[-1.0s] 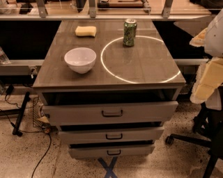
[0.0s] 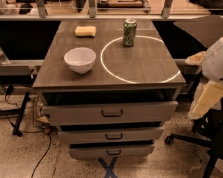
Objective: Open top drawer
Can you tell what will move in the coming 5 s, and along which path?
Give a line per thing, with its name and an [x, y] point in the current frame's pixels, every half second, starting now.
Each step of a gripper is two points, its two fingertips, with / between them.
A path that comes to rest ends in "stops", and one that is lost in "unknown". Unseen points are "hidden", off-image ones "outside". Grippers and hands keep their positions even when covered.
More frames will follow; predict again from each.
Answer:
gray wooden drawer with black handle: [110, 106] [110, 106] [110, 106] [110, 106] [110, 106] [110, 106] [110, 109] [111, 113] [111, 117] [111, 120] [111, 120]
robot gripper with yellow padded fingers: [186, 62]/[192, 117] [177, 76]/[186, 130] [168, 91]/[181, 143] [156, 90]/[165, 137] [149, 92]/[159, 136] [147, 98]/[155, 132] [149, 106]/[155, 131] [153, 115]/[157, 131] [156, 124]/[159, 130] [159, 123]/[163, 135] [159, 111]/[170, 142]

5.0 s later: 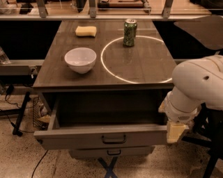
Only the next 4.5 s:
gray wooden drawer with black handle: [111, 120] [111, 120] [111, 120] [111, 120] [111, 120] [111, 123] [112, 127] [112, 131] [112, 136] [112, 136]
robot gripper with yellow padded fingers: [159, 111]/[170, 142] [156, 100]/[165, 126] [151, 102]/[155, 112] [149, 109]/[151, 112] [147, 113]/[149, 116] [147, 123]/[149, 126] [147, 133]/[150, 136] [148, 143]/[150, 146] [148, 152]/[151, 155] [148, 143]/[150, 147]

